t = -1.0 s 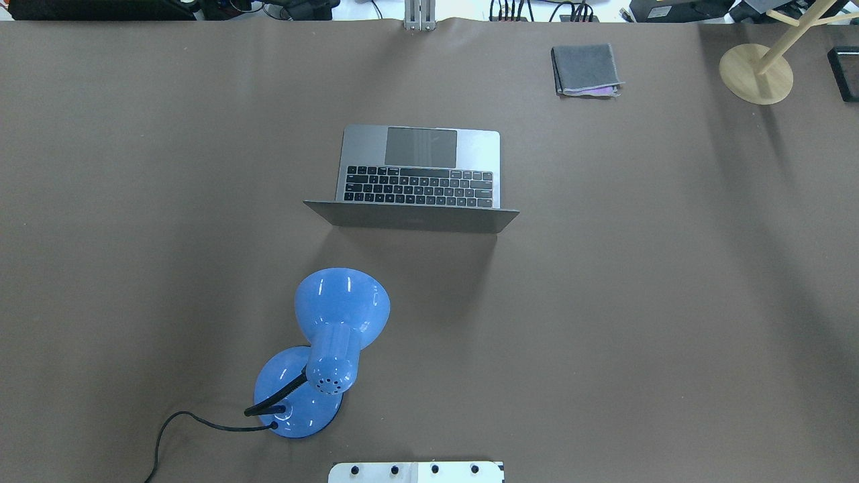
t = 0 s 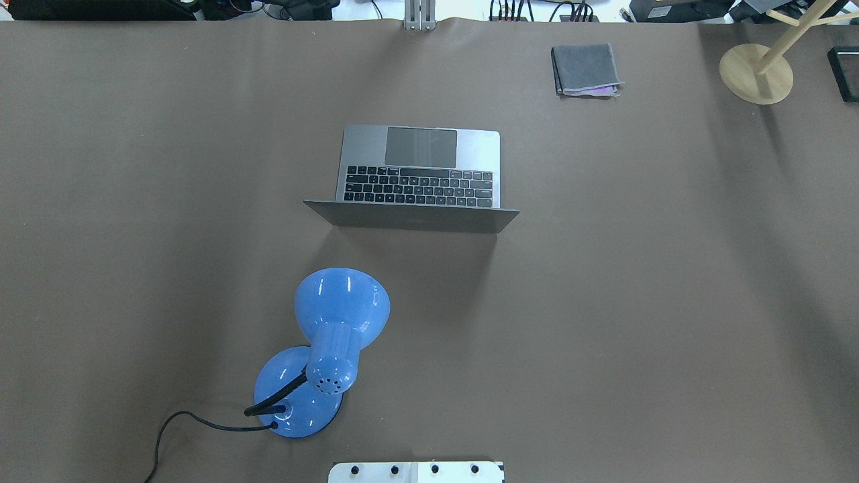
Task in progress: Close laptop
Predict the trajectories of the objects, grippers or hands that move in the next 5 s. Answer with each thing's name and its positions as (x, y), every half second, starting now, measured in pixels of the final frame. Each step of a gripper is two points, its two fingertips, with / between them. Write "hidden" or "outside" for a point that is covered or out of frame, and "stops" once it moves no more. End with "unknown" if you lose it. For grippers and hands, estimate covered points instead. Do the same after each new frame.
robot's left gripper: outside outside outside outside (90, 207)/(128, 193) (216, 241)/(216, 241) (285, 245)/(285, 245) (313, 238)/(313, 238) (322, 227)/(322, 227) (332, 201)/(332, 201) (336, 171)/(336, 171)
robot's right gripper: outside outside outside (762, 188)/(818, 182) (600, 228)/(648, 235) (543, 277)/(545, 277) (517, 271)/(517, 271) (504, 259)/(504, 259) (498, 241)/(498, 241) (491, 219)/(491, 219) (480, 175)/(480, 175)

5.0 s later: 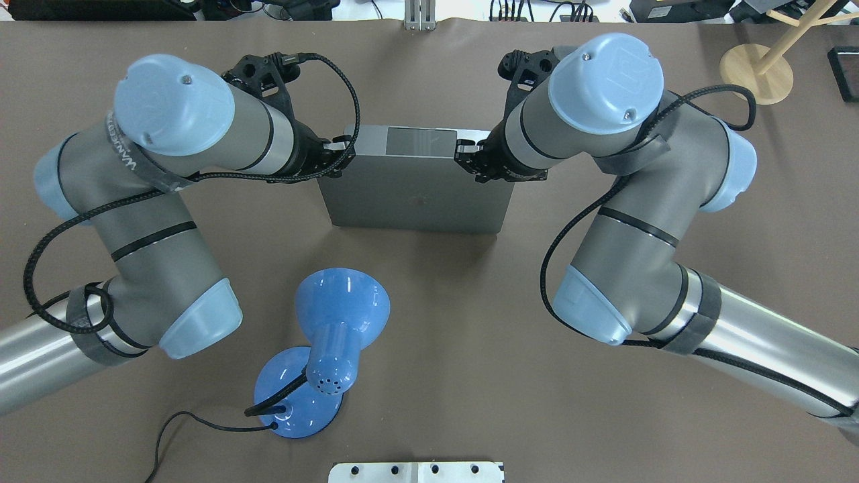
robot's left gripper: (336, 171)/(336, 171) (339, 150)/(339, 150) (346, 140)/(346, 140) (347, 146)/(347, 146) (339, 131)/(339, 131) (177, 145)/(178, 145) outside outside outside outside outside
robot's right gripper: (480, 175)/(480, 175) (461, 145)/(461, 145) (458, 138)/(458, 138) (465, 146)/(465, 146) (469, 126)/(469, 126) (612, 87)/(612, 87) (839, 114)/(852, 113) outside outside outside outside

